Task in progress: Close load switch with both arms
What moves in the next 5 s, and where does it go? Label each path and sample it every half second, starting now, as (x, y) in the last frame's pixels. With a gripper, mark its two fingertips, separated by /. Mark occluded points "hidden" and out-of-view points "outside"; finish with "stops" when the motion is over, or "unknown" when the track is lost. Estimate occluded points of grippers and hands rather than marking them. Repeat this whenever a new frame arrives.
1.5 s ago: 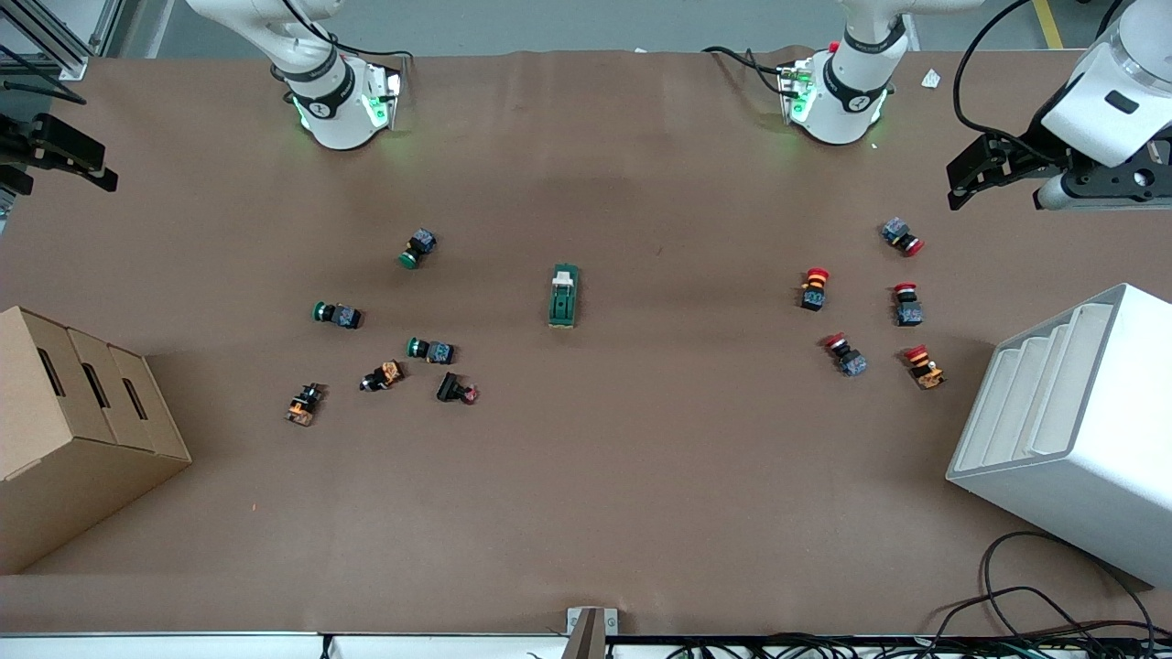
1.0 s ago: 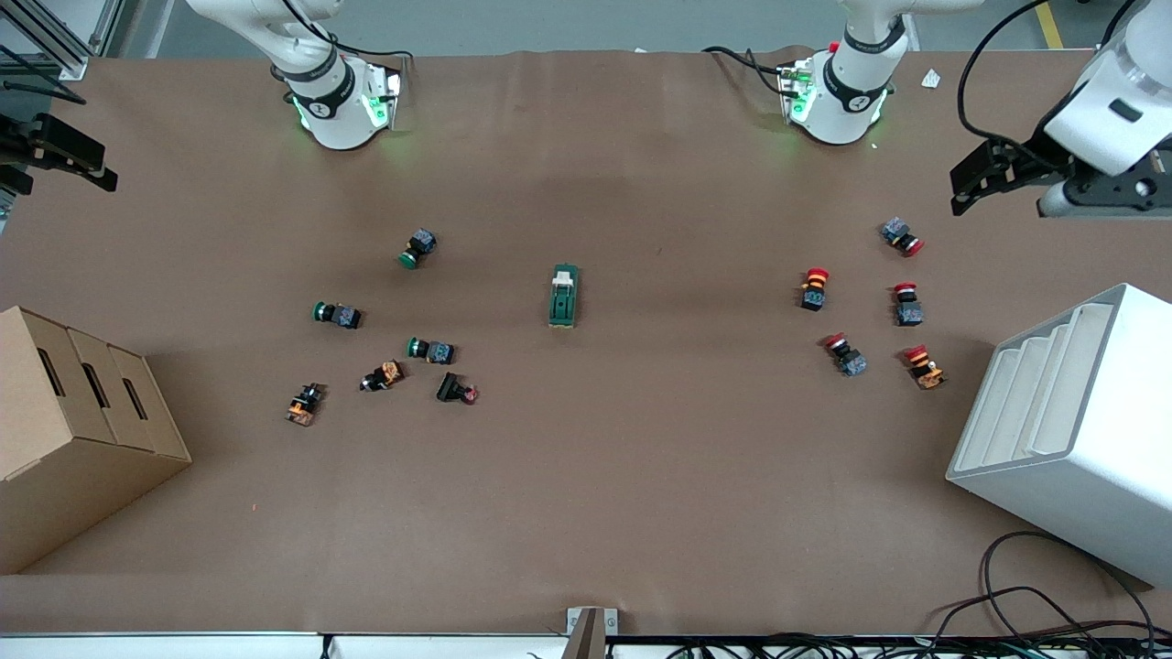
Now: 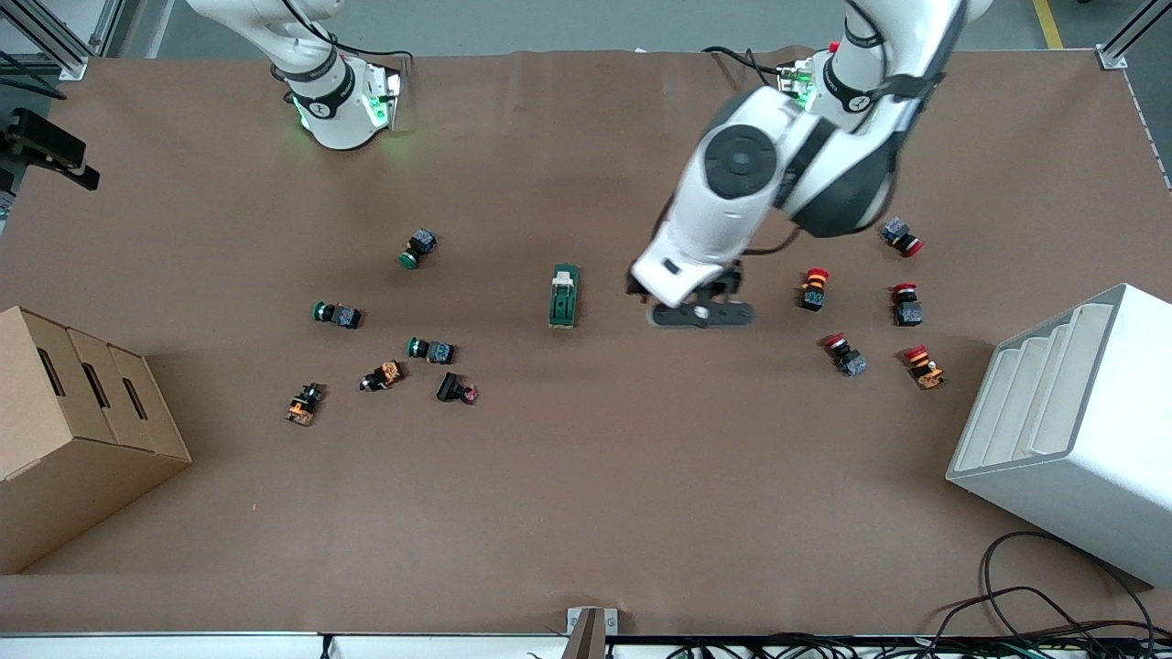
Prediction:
robot's left gripper: (646, 299)/(705, 298) (566, 271)/(618, 264) (542, 261)/(589, 255) (551, 272)/(594, 269) stops
robot's right gripper: (14, 185)/(95, 183) (45, 228)/(119, 228) (103, 279)/(167, 288) (274, 269)/(323, 303) (434, 278)/(471, 315) (509, 283)/(543, 317) (537, 268)/(569, 298) (540, 265)/(572, 293) (551, 273)/(582, 299) (560, 275)/(590, 302) (561, 275)/(591, 302)

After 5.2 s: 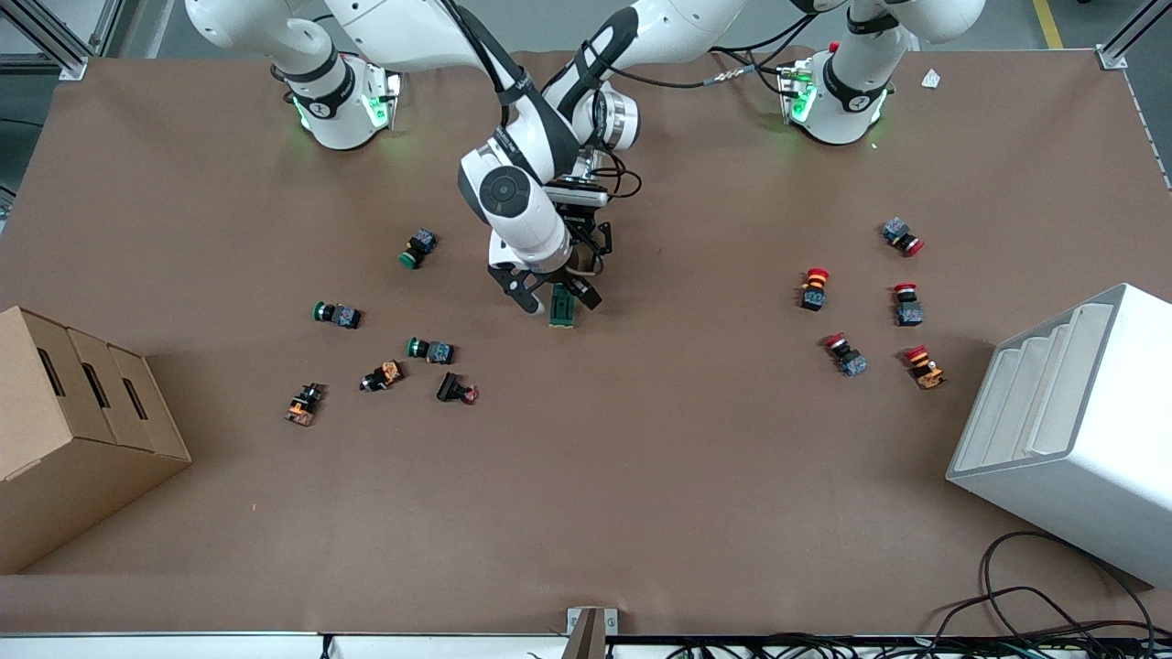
robot's left gripper: (548, 270)/(592, 276) (548, 271)/(592, 276) (548, 271)/(592, 276) (548, 271)/(592, 276) (549, 274)/(593, 278) (550, 281)/(596, 282) (547, 282)/(596, 275) (582, 290)/(643, 280) (726, 307)/(799, 294) (879, 296)/(958, 291) (964, 246)/(1045, 245)
robot's right gripper: (561, 274)/(592, 303) (565, 292)/(595, 323) (562, 309)/(592, 339) (561, 318)/(591, 349) (557, 325)/(587, 355) (517, 340)/(553, 369) (376, 348)/(426, 367) (214, 317)/(278, 327) (84, 298)/(154, 302) (54, 278)/(131, 283) (69, 273)/(143, 280)

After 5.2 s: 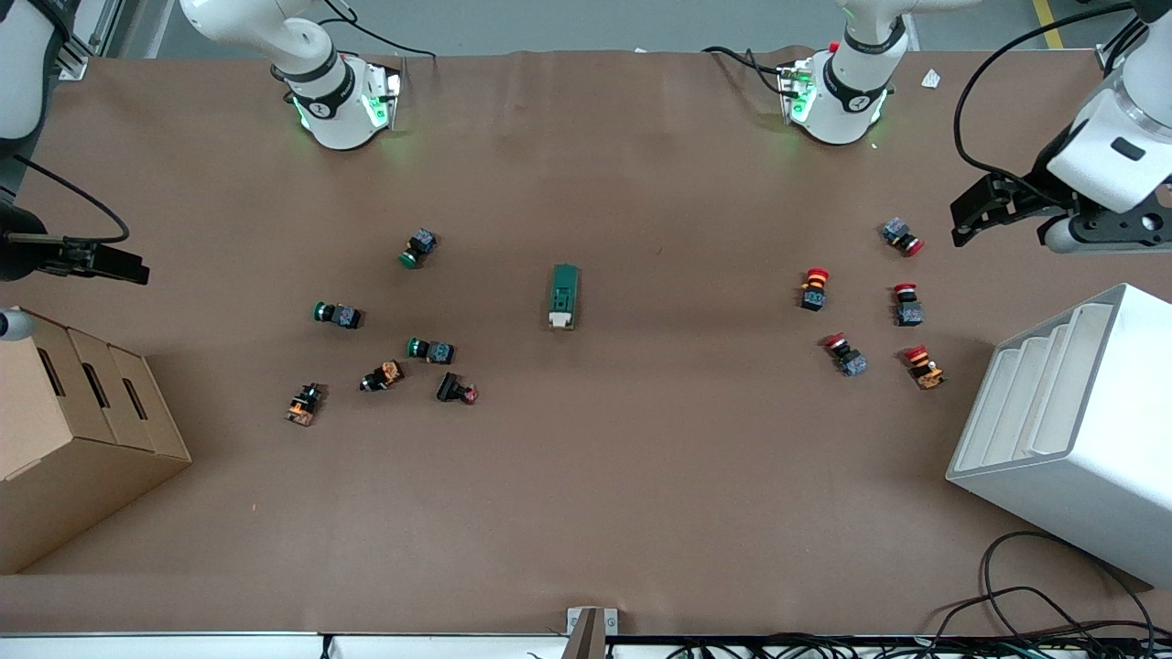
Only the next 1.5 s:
robot's left gripper: (964, 239)/(1045, 236) (956, 221)/(1037, 219) (975, 213)/(1056, 208) (965, 206)/(1044, 203)
robot's right gripper: (70, 269)/(144, 276) (85, 249)/(156, 256) (77, 232)/(149, 238) (84, 211)/(156, 215)

